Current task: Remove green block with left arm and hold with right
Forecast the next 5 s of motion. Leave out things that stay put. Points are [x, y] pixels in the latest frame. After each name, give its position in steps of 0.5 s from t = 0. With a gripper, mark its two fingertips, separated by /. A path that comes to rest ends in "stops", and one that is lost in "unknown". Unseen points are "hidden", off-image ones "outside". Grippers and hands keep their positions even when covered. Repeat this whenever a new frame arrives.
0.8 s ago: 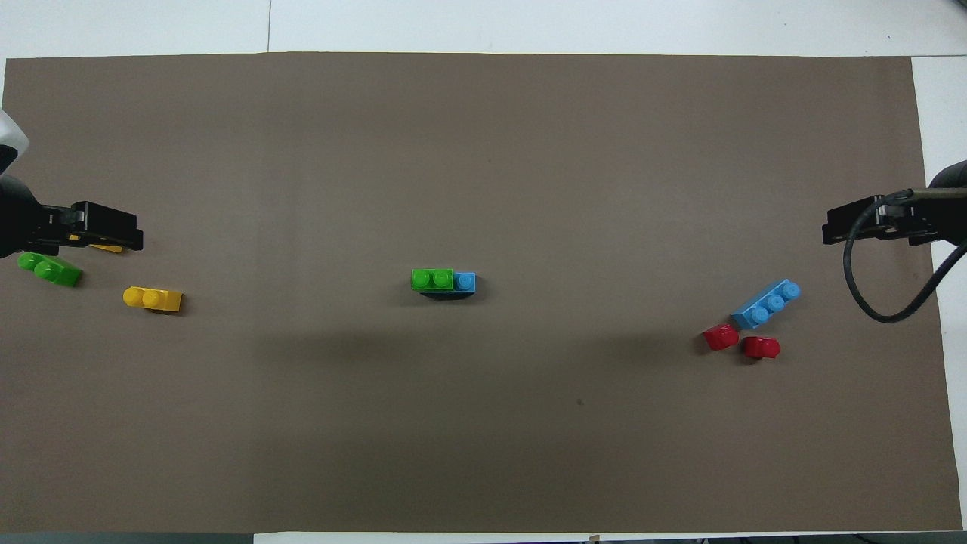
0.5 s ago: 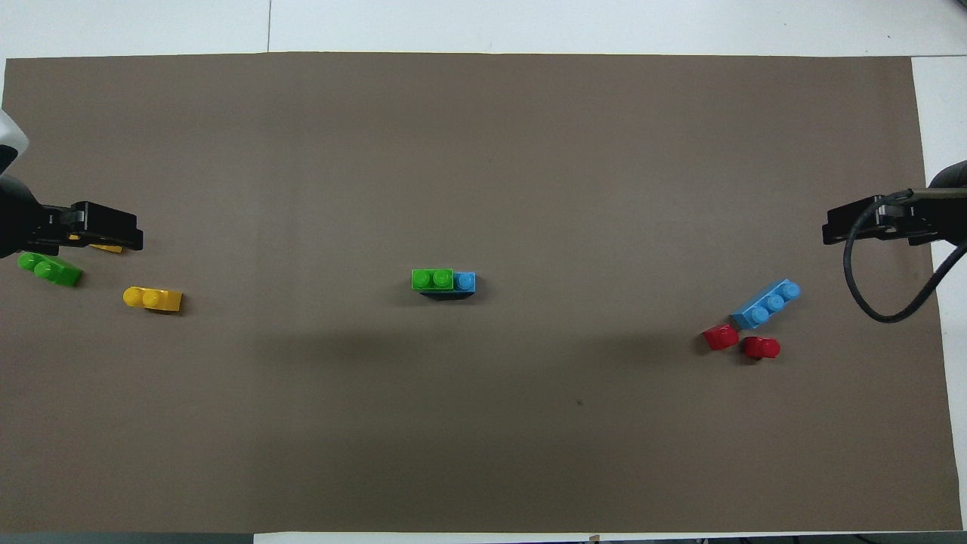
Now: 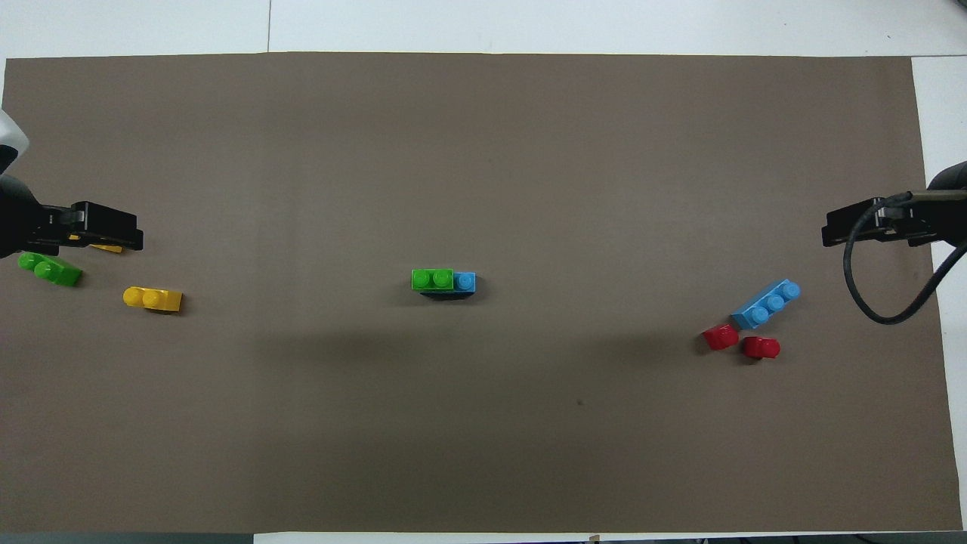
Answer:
green brick: [432, 280] [432, 280] [432, 280] [432, 280] [432, 280] [432, 280] [432, 279] [432, 278] [432, 277] [418, 271] [370, 260]
long blue brick: [447, 283] [447, 283] [447, 283] [447, 283] [447, 283] [447, 283] [447, 281] [447, 279] [447, 278] [451, 275] [499, 257]
robot's left gripper: [135, 237]/[55, 246] [169, 215]/[97, 247] [302, 231]/[256, 286] [379, 260]/[366, 324] [389, 246]/[390, 306] [395, 240]/[402, 299] [410, 247]/[418, 304] [416, 253]/[424, 308] [419, 262]/[422, 291] [417, 259]/[419, 279] [355, 250]/[355, 273]
robot's right gripper: [890, 232]/[811, 222] [703, 267]/[654, 216] [570, 284]/[556, 224] [509, 293]/[505, 237] [476, 302]/[473, 248] [468, 302]/[466, 254] [465, 286]/[464, 267] [465, 286]/[464, 267] [465, 286]/[465, 267] [467, 282]/[466, 263] [515, 260]/[513, 241]

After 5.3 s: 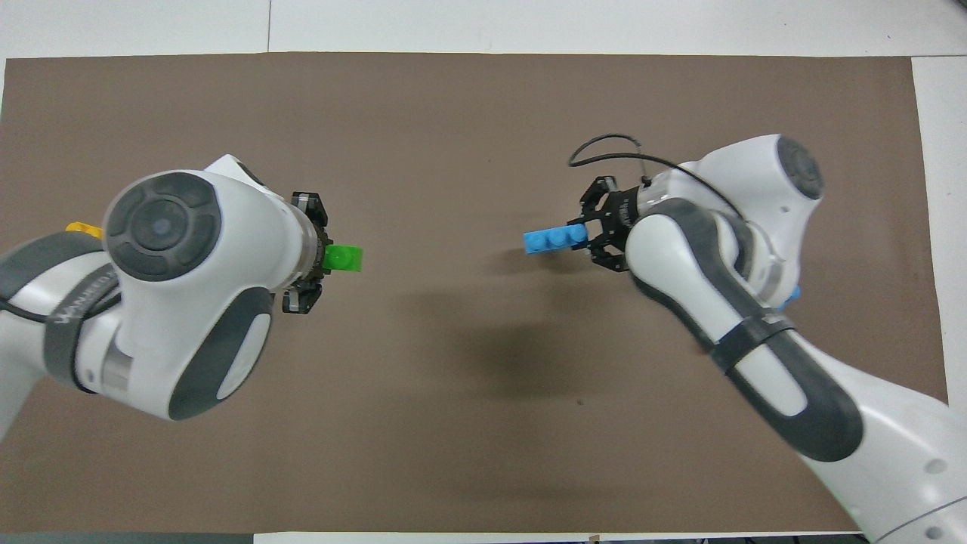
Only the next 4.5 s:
green brick: [335, 257] [214, 246] [183, 228] [189, 217] [203, 215] stops
long blue brick: [556, 239] [703, 235] [717, 252] [715, 260] stops
robot's left gripper: [292, 236]/[290, 260] [178, 223]/[167, 245] [163, 202]/[154, 221] [186, 200]/[178, 217] [195, 193]/[182, 218] [188, 172]/[160, 218] [143, 174]/[86, 211] [93, 205]/[12, 224] [93, 239]/[8, 249] [109, 244]/[26, 251]
robot's right gripper: [630, 239]/[625, 219] [738, 248]/[734, 228] [736, 260]/[732, 241] [734, 271]/[728, 239] [758, 248]/[742, 192] [868, 241]/[810, 200] [929, 236]/[850, 221] [917, 233]/[835, 226] [922, 240]/[839, 233] [926, 249]/[843, 243]

